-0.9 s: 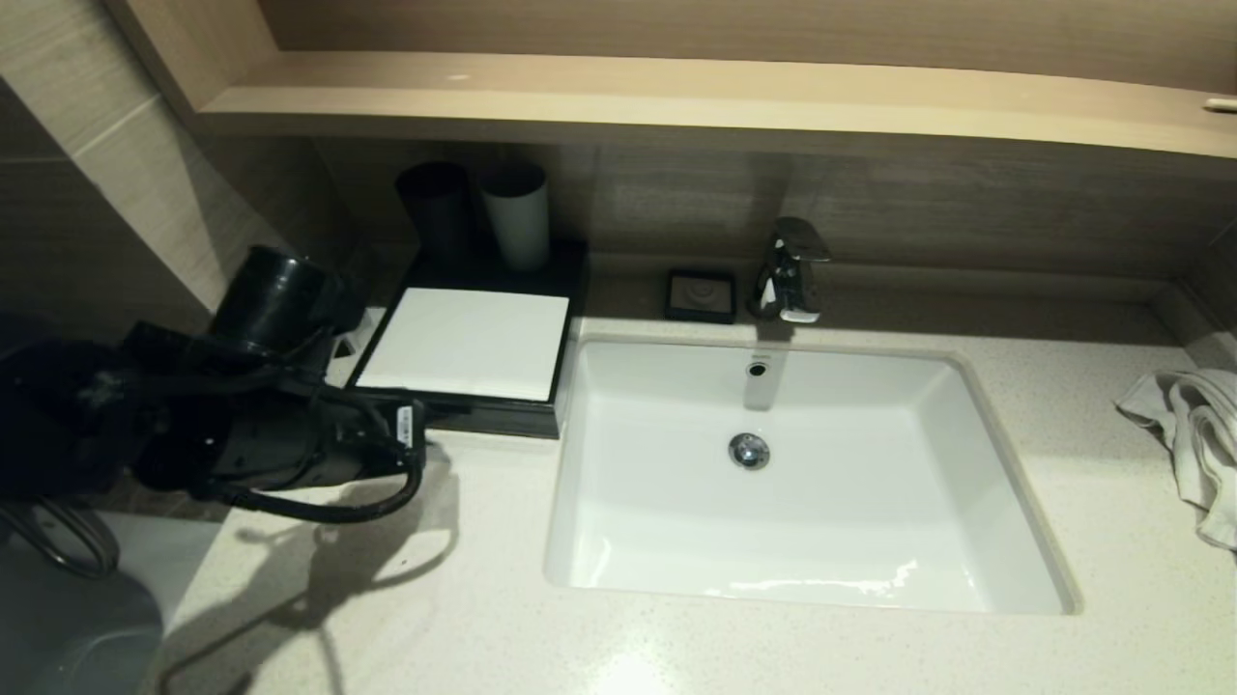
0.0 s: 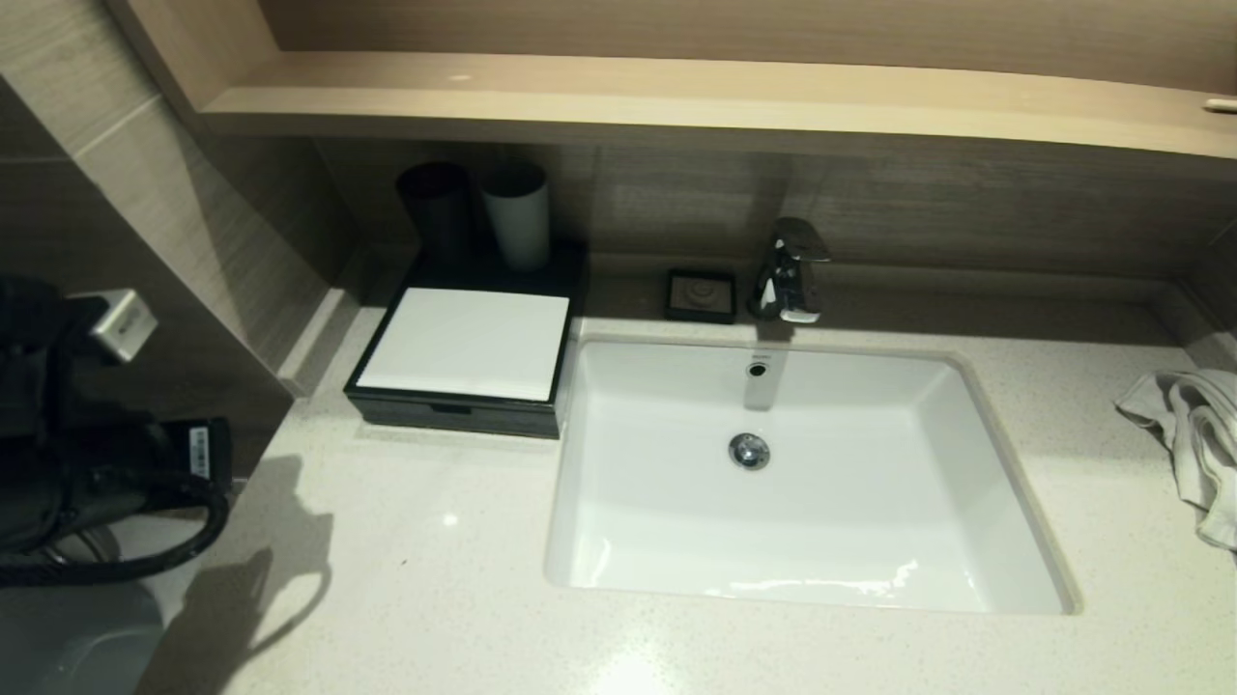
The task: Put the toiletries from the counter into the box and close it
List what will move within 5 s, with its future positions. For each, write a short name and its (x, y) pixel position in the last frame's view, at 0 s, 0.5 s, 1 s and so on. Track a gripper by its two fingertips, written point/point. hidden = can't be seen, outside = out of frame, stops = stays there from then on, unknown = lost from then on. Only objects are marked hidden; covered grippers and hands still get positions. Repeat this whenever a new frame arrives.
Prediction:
robot's left gripper: (221, 447)/(225, 446) (208, 440)/(212, 440) (219, 428)/(222, 428) (197, 439)/(200, 439) (146, 465)/(149, 465) (74, 527)/(78, 527) outside outside outside outside outside

